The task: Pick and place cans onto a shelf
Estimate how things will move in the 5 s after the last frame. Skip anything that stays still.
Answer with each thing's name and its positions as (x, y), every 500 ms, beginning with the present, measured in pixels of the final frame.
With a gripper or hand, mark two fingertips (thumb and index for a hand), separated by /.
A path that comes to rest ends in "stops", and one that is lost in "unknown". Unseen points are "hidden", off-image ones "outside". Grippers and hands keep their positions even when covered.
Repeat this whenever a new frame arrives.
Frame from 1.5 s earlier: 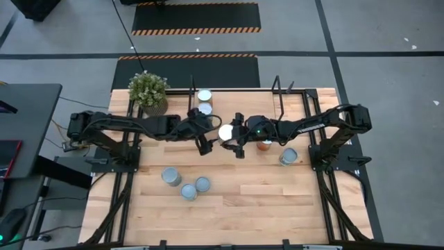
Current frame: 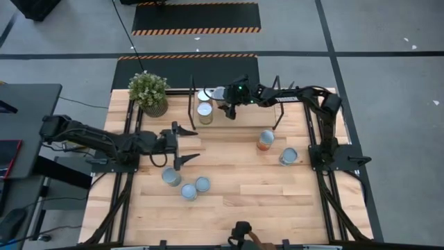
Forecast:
operator's hand: (250, 242)/(249, 232) (253, 248)/(255, 237) (253, 247)/(253, 235) (250, 242)/(249, 229) (251, 243)/(251, 227) (257, 246)/(262, 227) (259, 247)/(265, 227) outside outside outside outside
robot's left gripper: (198, 134)/(200, 154) (193, 135)/(194, 155) (193, 135)/(194, 155) (193, 136)/(194, 155) (193, 136)/(194, 156) (193, 135)/(195, 154) (193, 135)/(195, 154) (192, 133)/(195, 152) (192, 134)/(195, 152) (192, 134)/(195, 152) (185, 129)/(191, 146)
robot's right gripper: (218, 107)/(221, 95) (221, 110)/(223, 99) (221, 112)/(225, 98) (216, 107)/(218, 93) (217, 102)/(218, 86) (233, 104)/(235, 88) (228, 100)/(231, 85) (225, 118)/(227, 102) (215, 132)/(217, 115) (211, 130)/(212, 114) (221, 134)/(222, 118)

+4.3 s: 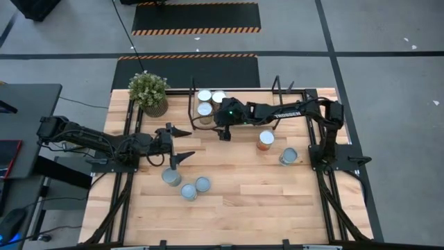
robot's left gripper: (192, 134)/(195, 152) (191, 135)/(194, 152) (176, 119)/(187, 132) (175, 114)/(185, 120) (180, 110)/(189, 113) (185, 110)/(193, 113) (188, 108)/(195, 112) (182, 110)/(188, 114) (183, 134)/(185, 140) (172, 148)/(172, 161) (152, 159)/(153, 172)
robot's right gripper: (212, 130)/(213, 114) (215, 130)/(216, 113) (227, 141)/(227, 124) (227, 147)/(227, 129) (226, 152)/(225, 134) (226, 152)/(225, 134) (226, 152)/(225, 134) (227, 154)/(226, 136) stops

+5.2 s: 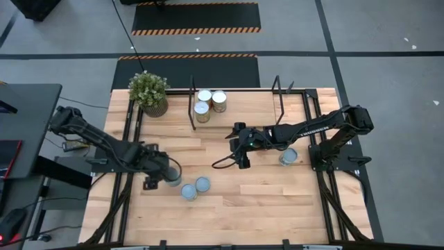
blue-label tin can: (171, 176) (174, 176) (175, 174) (198, 149) (219, 128) (217, 120) (216, 111) stops
robot's left gripper: (159, 164)/(159, 177) (170, 169)/(168, 186) (172, 168)/(171, 181) (194, 144)/(196, 157) (216, 121)/(219, 134) (217, 113)/(220, 125) (216, 110)/(220, 124) (214, 104)/(220, 118) (212, 110)/(216, 125) (210, 116)/(213, 130) (207, 127)/(209, 140)
robot's right gripper: (227, 157)/(226, 139) (227, 158)/(225, 140) (229, 155)/(228, 136) (227, 149)/(226, 131) (243, 137)/(243, 119) (247, 137)/(248, 119) (246, 138)/(247, 121) (246, 137)/(246, 120) (233, 123)/(237, 106) (228, 114)/(234, 98) (230, 116)/(235, 100)

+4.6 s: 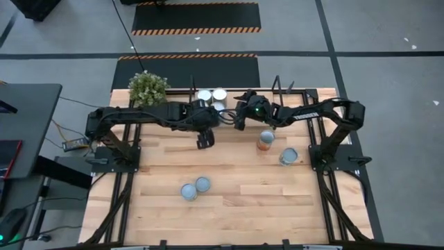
orange-label tin can: (265, 140) (265, 140) (265, 140) (265, 140) (265, 140) (265, 140) (264, 140) (257, 136) (237, 123) (234, 110) (234, 111)
robot's left gripper: (209, 118)/(212, 131) (206, 129)/(208, 143) (193, 151)/(194, 164) (179, 169)/(180, 182) (176, 168)/(178, 181) (176, 166)/(179, 179) (177, 165)/(179, 178) (182, 156)/(185, 169) (183, 153)/(187, 166) stops
robot's right gripper: (228, 113)/(234, 98) (229, 118)/(235, 103) (226, 143)/(229, 126) (227, 162)/(227, 145) (247, 145)/(248, 128) (259, 147)/(257, 131) (266, 148)/(264, 133) (257, 145)/(260, 131) (234, 130)/(236, 116) (234, 119)/(238, 106) (232, 116)/(238, 102)

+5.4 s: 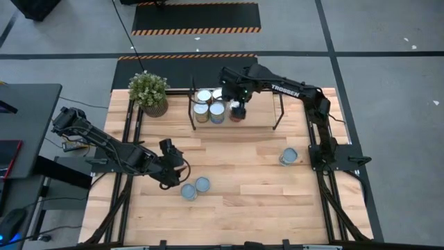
operator's hand: outside (266, 249)/(271, 244) (252, 249)/(257, 243) (253, 249)/(257, 243) outside outside outside outside outside outside outside
robot's left gripper: (183, 154)/(186, 167) (183, 156)/(186, 169) (183, 156)/(186, 169) (183, 156)/(186, 170) (183, 157)/(185, 170) (173, 132)/(180, 143) (182, 124)/(188, 131) (185, 115)/(188, 117) (189, 111)/(190, 111) stops
robot's right gripper: (235, 113)/(238, 98) (248, 114)/(246, 98) (242, 117)/(237, 102) (236, 119)/(234, 105) (244, 120)/(243, 107) (238, 120)/(237, 105) (242, 125)/(241, 111) (247, 128)/(246, 113) (246, 129)/(246, 115) (245, 128)/(245, 113) (241, 121)/(241, 108)

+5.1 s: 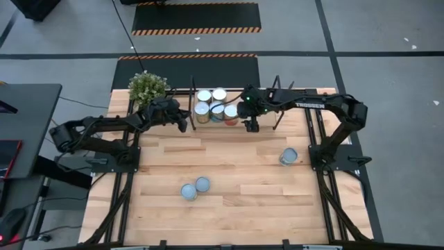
robot's right gripper: (241, 123)/(241, 109) (242, 124)/(242, 109) (238, 122)/(238, 105) (230, 122)/(230, 106) (231, 121)/(232, 108) (231, 117)/(238, 106) (231, 118)/(238, 105) (243, 115)/(243, 98) (245, 119)/(241, 103) (236, 119)/(234, 106) (234, 117)/(238, 105)

